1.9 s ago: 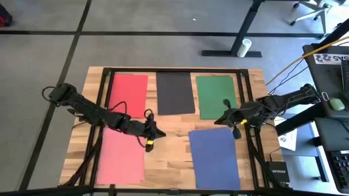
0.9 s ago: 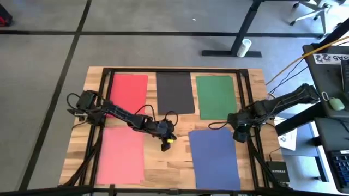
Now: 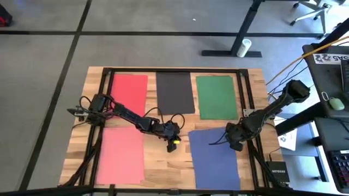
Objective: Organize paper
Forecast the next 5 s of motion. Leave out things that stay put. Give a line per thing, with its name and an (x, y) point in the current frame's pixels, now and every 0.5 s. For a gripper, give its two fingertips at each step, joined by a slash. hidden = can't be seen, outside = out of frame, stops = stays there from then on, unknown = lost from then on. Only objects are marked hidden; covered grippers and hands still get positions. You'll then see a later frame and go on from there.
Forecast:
left gripper: (181, 140)/(181, 139) (188, 142)/(188, 140) (190, 139)/(190, 137) (190, 138)/(190, 136) (190, 138)/(190, 136) (185, 145)/(186, 143) (180, 152)/(181, 150) (176, 158)/(176, 157) (182, 155)/(183, 154) (187, 155)/(187, 153) (187, 155)/(188, 153)
right gripper: (234, 141)/(233, 139) (233, 142)/(233, 140) (233, 142)/(232, 140) (231, 142)/(231, 140) (230, 142)/(230, 140) (231, 144)/(231, 142) (232, 147)/(232, 145) (233, 149)/(233, 148) (235, 153)/(234, 152) (234, 155)/(233, 154) (231, 155)/(231, 154)

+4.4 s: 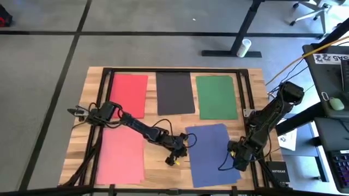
left gripper: (187, 155)/(187, 154) (187, 155)/(188, 153) (188, 155)/(188, 153) (188, 155)/(188, 153) (186, 155)/(186, 154) (185, 147)/(186, 145) (186, 133)/(187, 131) (190, 126)/(191, 123) (195, 120)/(195, 118) (195, 123)/(195, 120) (195, 124)/(195, 122)
right gripper: (234, 155)/(234, 154) (232, 155)/(231, 154) (230, 155)/(229, 154) (228, 155)/(228, 153) (228, 155)/(227, 153) (226, 161)/(226, 159) (224, 172)/(223, 168) (221, 178)/(220, 175) (218, 183)/(217, 180) stops

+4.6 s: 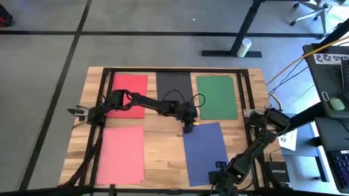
blue paper stack: (207, 154) (206, 154) (206, 154) (206, 154) (205, 154) (204, 154) (202, 155) (203, 155) (202, 152) (201, 150) (200, 150)
left gripper: (195, 123)/(195, 121) (195, 124)/(195, 122) (195, 125)/(195, 123) (195, 126)/(195, 124) (195, 127)/(195, 125) (194, 129)/(194, 126) (190, 132)/(191, 126) (185, 132)/(187, 122) (180, 144)/(182, 134) (174, 156)/(178, 146) (176, 156)/(180, 146)
right gripper: (218, 183)/(216, 180) (217, 183)/(216, 179) (217, 182)/(216, 178) (217, 182)/(216, 178) (217, 182)/(216, 178) (217, 182)/(216, 177) (217, 182)/(216, 177) (217, 182)/(216, 177) (222, 180)/(221, 172) (227, 177)/(226, 166) (225, 176)/(224, 165)

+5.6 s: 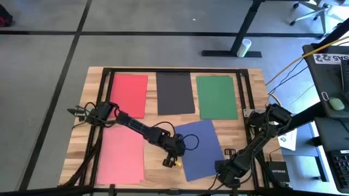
left gripper: (179, 155)/(182, 146) (178, 156)/(181, 147) (175, 159)/(178, 150) (171, 153)/(173, 141) (163, 148)/(164, 134) (152, 143)/(153, 132) (150, 138)/(151, 129) (149, 141)/(150, 133) (148, 148)/(149, 141) (147, 155)/(149, 149) (146, 164)/(148, 158)
right gripper: (222, 174)/(221, 164) (220, 175)/(218, 167) (218, 176)/(216, 168) (218, 175)/(217, 166) (219, 173)/(218, 164) (213, 166)/(211, 158) (209, 162)/(207, 155) stops

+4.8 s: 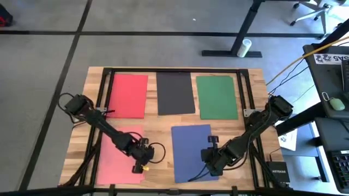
pink paper stack: (121, 155) (121, 155) (121, 155) (121, 155) (121, 155) (120, 155) (120, 155) (120, 156) (121, 156) (129, 156) (132, 155)
left gripper: (147, 162)/(149, 156) (145, 168)/(146, 162) (147, 169)/(148, 163) (147, 171)/(149, 165) (146, 173)/(148, 167) (144, 174)/(146, 168) (142, 173)/(144, 162) (140, 170)/(141, 154) (140, 169)/(141, 154) (146, 167)/(146, 154) (148, 166)/(147, 153)

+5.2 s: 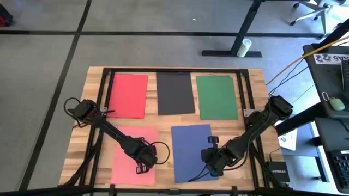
left gripper: (151, 167)/(150, 154) (156, 164)/(155, 151) (150, 134)/(148, 120) (146, 125)/(144, 119) (152, 115)/(151, 114) (165, 110)/(165, 109) (169, 112)/(169, 110) (168, 115)/(168, 113) (168, 118)/(168, 117) (166, 119)/(166, 118) (164, 120)/(164, 119)
right gripper: (209, 162)/(207, 155) (214, 161)/(211, 148) (213, 163)/(210, 145) (211, 167)/(208, 143) (207, 143)/(203, 129) (204, 122)/(202, 117) (204, 120)/(202, 115) (204, 120)/(202, 115) (204, 120)/(202, 115) (203, 124)/(200, 119) (196, 125)/(195, 122)

